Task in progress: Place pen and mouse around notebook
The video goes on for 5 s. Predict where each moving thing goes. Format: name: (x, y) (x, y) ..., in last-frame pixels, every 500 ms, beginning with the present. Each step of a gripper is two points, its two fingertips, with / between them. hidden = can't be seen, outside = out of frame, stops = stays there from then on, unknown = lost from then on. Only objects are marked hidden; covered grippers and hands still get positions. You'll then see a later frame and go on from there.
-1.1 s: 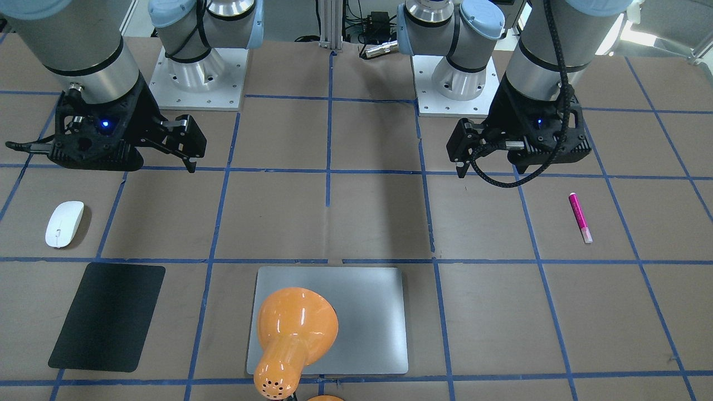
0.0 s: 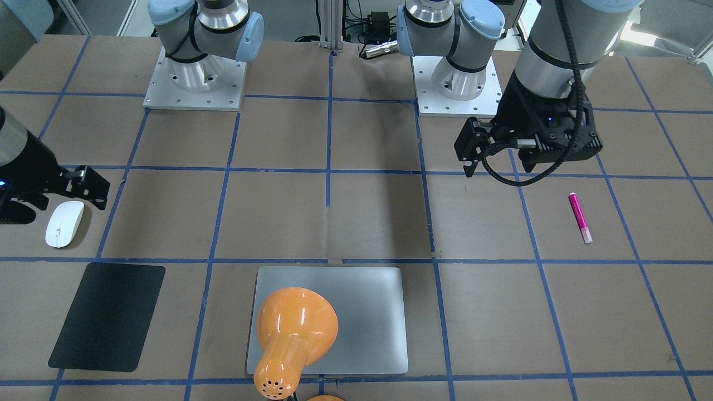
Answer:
white computer mouse: (65, 224) (65, 224) (65, 224) (65, 224) (59, 225) (62, 240) (79, 275) (96, 310) (102, 318) stops
pink pen: (580, 218) (580, 218) (580, 218) (580, 218) (580, 218) (571, 219) (550, 221) (528, 223) (470, 226) (399, 230) (333, 233)
robot's left gripper: (542, 166)/(489, 171) (607, 170)/(559, 170) (616, 196)/(578, 196) (593, 205)/(565, 206) (584, 210)/(565, 212) (583, 211)/(577, 212) (571, 213)/(565, 215) (503, 218)/(498, 222) (394, 215)/(391, 221) (334, 232)/(333, 239) (325, 227)/(323, 237)
robot's right gripper: (84, 212)/(33, 214) (80, 227)/(36, 230) (87, 223)/(46, 226) (92, 219)/(53, 222) (81, 217)/(54, 219) (88, 239)/(58, 240) (123, 292)/(93, 293) (124, 308)/(92, 309) (124, 287)/(75, 289) (182, 202)/(129, 207) (211, 111)/(155, 115)

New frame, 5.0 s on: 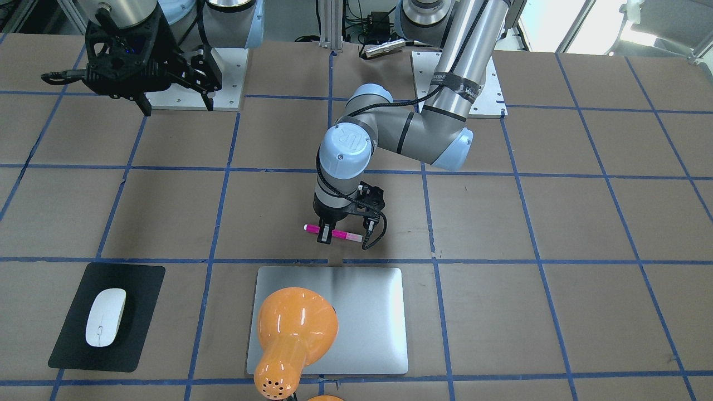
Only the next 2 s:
robot's left gripper: (325, 228)/(323, 237) (343, 211)/(331, 240) (414, 181)/(375, 198) (494, 165)/(444, 173) (511, 162)/(459, 167)
robot's right gripper: (211, 112)/(156, 116) (196, 134)/(137, 135) (191, 152)/(130, 151) (190, 155)/(129, 154) (199, 155)/(139, 157)

